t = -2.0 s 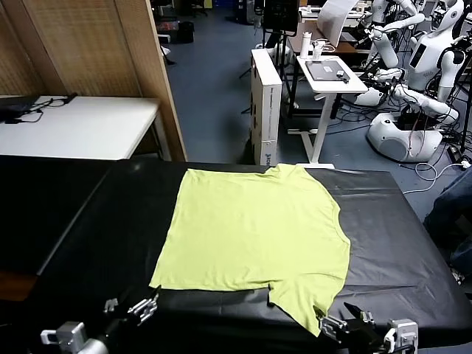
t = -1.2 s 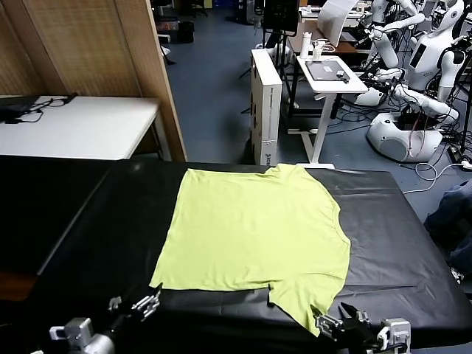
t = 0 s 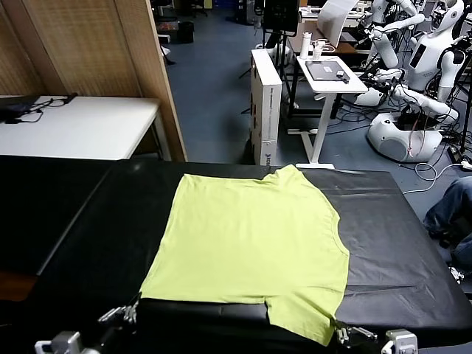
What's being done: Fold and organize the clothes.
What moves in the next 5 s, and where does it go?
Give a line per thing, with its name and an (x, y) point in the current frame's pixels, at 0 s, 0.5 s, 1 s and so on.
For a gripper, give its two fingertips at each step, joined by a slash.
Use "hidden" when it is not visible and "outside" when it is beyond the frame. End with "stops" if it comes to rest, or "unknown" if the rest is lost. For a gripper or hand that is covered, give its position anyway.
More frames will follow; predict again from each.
lime green T-shirt: (251, 244) (250, 241) (251, 227) (250, 223) (251, 221) (251, 221) (251, 221) (251, 221) (247, 226) (242, 232) (229, 245)
robot's left gripper: (145, 288)/(148, 288) (139, 286)/(142, 286) (148, 254)/(150, 253) (157, 240)/(160, 239) (159, 228)/(162, 228) (164, 227)/(166, 227) (144, 237)/(171, 236) (147, 250)/(175, 249) (155, 251)/(169, 251) (153, 253)/(156, 253) (131, 277)/(134, 277)
robot's right gripper: (330, 316)/(327, 316) (330, 273)/(327, 273) (330, 234)/(327, 235) (316, 224)/(314, 224) (316, 220)/(314, 220) (322, 225)/(311, 227) (349, 243)/(322, 247) (358, 261)/(329, 264) (344, 266)/(341, 266) (337, 280)/(335, 281) (331, 293)/(328, 293)

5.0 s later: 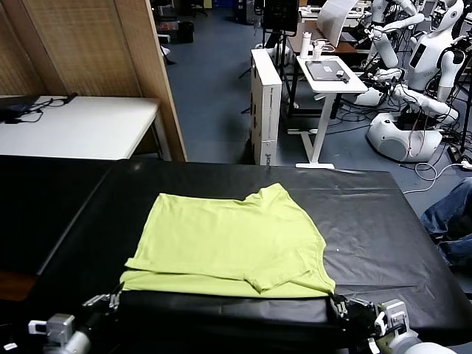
lime green T-shirt: (229, 245) (226, 249) (226, 249) (226, 249) (226, 249) (226, 249) (226, 249) (226, 249) (225, 247) (223, 245) (225, 255)
robot's left gripper: (131, 277)/(134, 277) (114, 283)/(130, 284) (103, 270)/(134, 270) (121, 215)/(147, 215) (137, 200)/(161, 198) (145, 191)/(167, 189) (151, 192)/(172, 190) (162, 193)/(167, 192) (161, 192)/(163, 192) (148, 192)/(150, 192) (146, 206)/(148, 206)
robot's right gripper: (331, 293)/(328, 293) (340, 289)/(310, 299) (333, 226)/(307, 233) (316, 197)/(293, 202) (304, 190)/(283, 195) (296, 192)/(275, 196) (292, 191)/(274, 195) (285, 189)/(278, 190) (287, 185)/(285, 186) (295, 187)/(293, 188) (309, 221)/(307, 222)

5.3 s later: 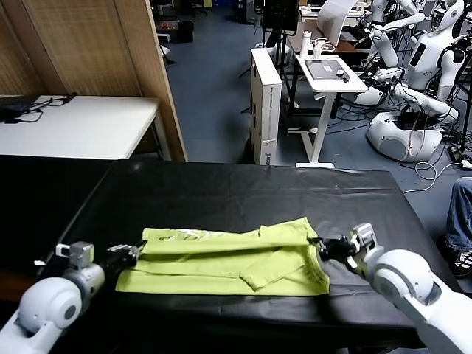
robot's left gripper: (148, 230)/(150, 230) (144, 249)/(147, 250) (136, 250)/(149, 252) (122, 238)/(150, 239) (134, 227)/(160, 226) (137, 229)/(162, 227) (149, 230)/(152, 229) (140, 230)/(142, 230) (117, 228)/(143, 227) (108, 254)/(132, 248) (118, 262)/(141, 257)
robot's right gripper: (309, 244)/(307, 245) (306, 254)/(304, 255) (315, 238)/(292, 250) (319, 210)/(294, 216) (322, 217)/(298, 220) (317, 219)/(294, 222) (308, 218)/(306, 219) (306, 219)/(302, 219) (328, 200)/(303, 203) (353, 211)/(326, 214) (354, 212)/(326, 215)

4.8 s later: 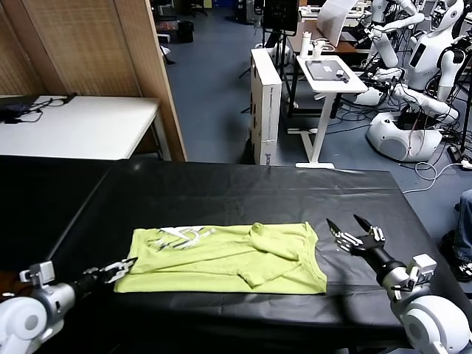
lime green T-shirt: (222, 260) (222, 260) (222, 260) (222, 260) (204, 259) (185, 257) (212, 258) (226, 257) (229, 258) stops
robot's left gripper: (112, 261)/(135, 256) (125, 262)/(148, 257) (133, 264)/(155, 259) (144, 260)/(147, 259) (124, 251)/(127, 251) (102, 238)/(106, 238) (175, 242)/(178, 242) (226, 239)/(229, 239) (246, 239)/(249, 239) (254, 249)/(257, 249) (262, 252)/(265, 253)
robot's right gripper: (355, 213)/(327, 216) (352, 211)/(324, 215) (349, 215)/(322, 218) (348, 216)/(320, 220) (348, 214)/(321, 217) (344, 216)/(317, 218) (356, 228)/(327, 231) (358, 235)/(328, 237) (358, 237)/(329, 240) (352, 236)/(323, 239) (345, 234)/(316, 239)

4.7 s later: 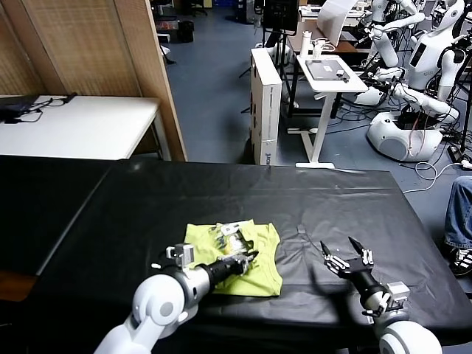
robot's left gripper: (258, 252)/(261, 252) (264, 254)/(267, 255) (254, 253)/(271, 253) (207, 230)/(230, 228) (184, 236)/(208, 233) (179, 239)/(203, 235) (179, 241)/(203, 237) (179, 242)/(203, 238) (175, 245)/(199, 242) (174, 251)/(198, 247) (171, 253)/(196, 249)
robot's right gripper: (348, 234)/(320, 238) (343, 235)/(315, 239) (323, 231)/(297, 243) (280, 246)/(260, 272) (246, 247)/(231, 278) (238, 255)/(229, 276) (240, 263)/(239, 266) (260, 272)/(259, 274) (281, 251)/(264, 281) (273, 227)/(253, 251) (274, 222)/(254, 242)

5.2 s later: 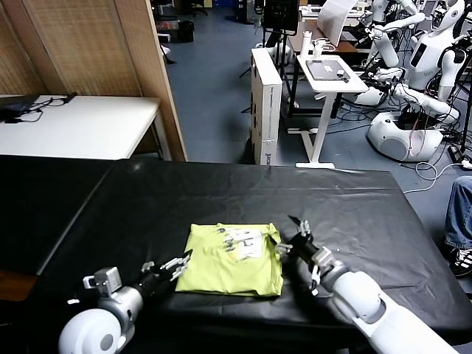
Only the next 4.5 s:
lime green T-shirt: (231, 260) (231, 260) (231, 260) (232, 260) (229, 259) (198, 256) (157, 249) (131, 238) (197, 251) (207, 256)
robot's left gripper: (170, 253)/(195, 249) (169, 245)/(195, 243) (178, 246)/(201, 242) (181, 250)/(204, 245) (195, 249)/(199, 247) (170, 238)/(172, 238) (112, 224)/(114, 223) (122, 213)/(125, 212) (226, 237)/(229, 236) (209, 234)/(233, 232)
robot's right gripper: (286, 215)/(265, 234) (309, 201)/(285, 216) (319, 192)/(292, 207) (317, 191)/(291, 206) (320, 189)/(293, 204) (349, 188)/(321, 197) (357, 201)/(329, 206) (349, 208)/(321, 214) (327, 214)/(300, 222) (287, 237)/(262, 243)

